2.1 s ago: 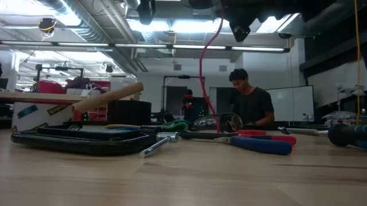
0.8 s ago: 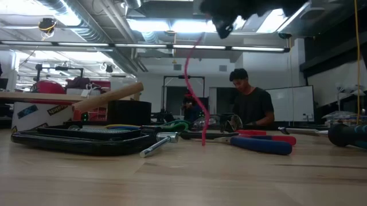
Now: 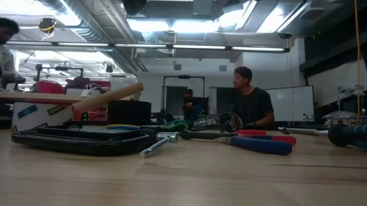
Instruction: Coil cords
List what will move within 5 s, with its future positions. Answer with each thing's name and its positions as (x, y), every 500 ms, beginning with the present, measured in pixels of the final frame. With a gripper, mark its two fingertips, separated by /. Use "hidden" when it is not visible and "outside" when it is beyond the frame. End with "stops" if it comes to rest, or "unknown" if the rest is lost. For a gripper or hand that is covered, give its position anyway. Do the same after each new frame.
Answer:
red cord: hidden (205, 70) (248, 74) (277, 80) (255, 63) (266, 73) (278, 83) (292, 66) (292, 48) (270, 34) (257, 51)
red-handled tool: (252, 137) (252, 137) (252, 137) (256, 136) (257, 136) (261, 136) (264, 136) (274, 137) stops
robot's right gripper: outside (207, 24)/(207, 24) (255, 41)/(255, 42) (282, 3)/(281, 4) outside (230, 43)/(230, 43) (277, 71)/(276, 71) (295, 39)/(294, 40) (300, 33)/(299, 34) (273, 27)/(273, 28) (254, 36)/(254, 36)

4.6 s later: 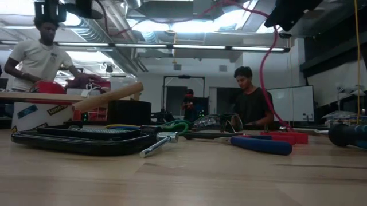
red cord: (261, 31) (257, 57) (254, 72) (228, 80) (202, 88) (220, 80) (239, 71) (249, 66) (250, 66) (251, 68) (252, 69)
robot's right gripper: (268, 26)/(268, 27) (253, 38)/(253, 39) (251, 43)/(251, 44) (252, 41)/(252, 44) (260, 31)/(254, 41) (262, 26)/(253, 34) (265, 21)/(253, 23) (256, 11)/(245, 11) (248, 21)/(241, 18) stops

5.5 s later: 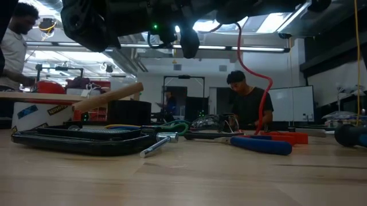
red cord: (252, 72) (252, 71) (251, 73) (256, 71) (259, 72) (259, 75) (262, 80) (258, 84) (253, 86) (247, 85) (244, 86)
black spool: (232, 10) (229, 5) (227, 1) hidden hidden hidden (245, 3) (235, 3) (229, 3) hidden hidden
robot's left gripper: (221, 2)/(221, 2) outside outside outside outside outside outside outside outside outside outside
robot's right gripper: (248, 16)/(242, 14) (242, 10)/(240, 9) (239, 1)/(239, 1) outside outside outside outside outside outside outside outside

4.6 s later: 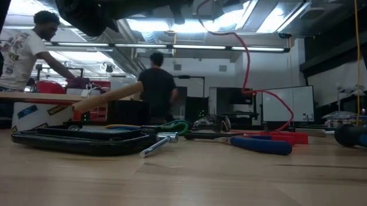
red cord: (245, 85) (244, 87) (244, 87) (245, 86) (245, 86) (245, 85) (242, 85) (239, 86) (263, 85) (288, 84) (293, 83)
robot's right gripper: outside outside outside outside outside outside outside outside outside outside (288, 19)/(288, 19)

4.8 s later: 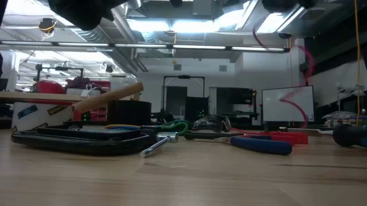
red cord: (302, 83) (280, 83) (262, 84) (251, 85) (238, 85) (241, 86) (243, 87) (240, 89) (233, 92) (227, 94) (223, 93)
black spool: (279, 2) (269, 4) (261, 5) hidden hidden hidden hidden hidden hidden hidden hidden
robot's left gripper: outside outside (223, 27)/(226, 20) (218, 41)/(225, 30) (222, 25)/(228, 13) (227, 21)/(233, 8) (248, 36)/(254, 20) (272, 32)/(278, 21) (275, 27)/(275, 27) (258, 51)/(258, 50) (238, 28)/(238, 28)
robot's right gripper: (291, 3)/(290, 3) (275, 13)/(275, 13) (271, 15)/(271, 15) outside outside outside outside outside outside (286, 5)/(286, 5) (274, 56)/(274, 56)

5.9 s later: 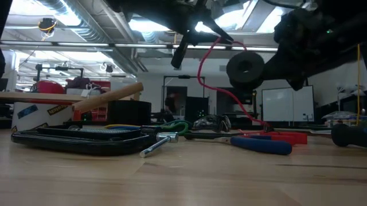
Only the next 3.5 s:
red cord: (218, 89) (218, 91) (215, 93) (208, 97) (206, 98) (206, 101) stops
black spool: (245, 70) (229, 62) (222, 51) (232, 36) (261, 39) (266, 67) (262, 79) (247, 85)
robot's left gripper: (232, 42)/(232, 42) (239, 38)/(239, 38) (244, 41)/(244, 41) (234, 59)/(234, 59) (230, 64)/(230, 64) (227, 69)/(228, 69) (228, 70)/(229, 70) (224, 74)/(224, 74)
robot's right gripper: (255, 78)/(255, 78) (236, 71)/(236, 71) (224, 56)/(224, 56) (234, 43)/(234, 43) (272, 38)/(272, 38) (278, 74)/(278, 74) (273, 86)/(273, 86) (259, 89)/(259, 89)

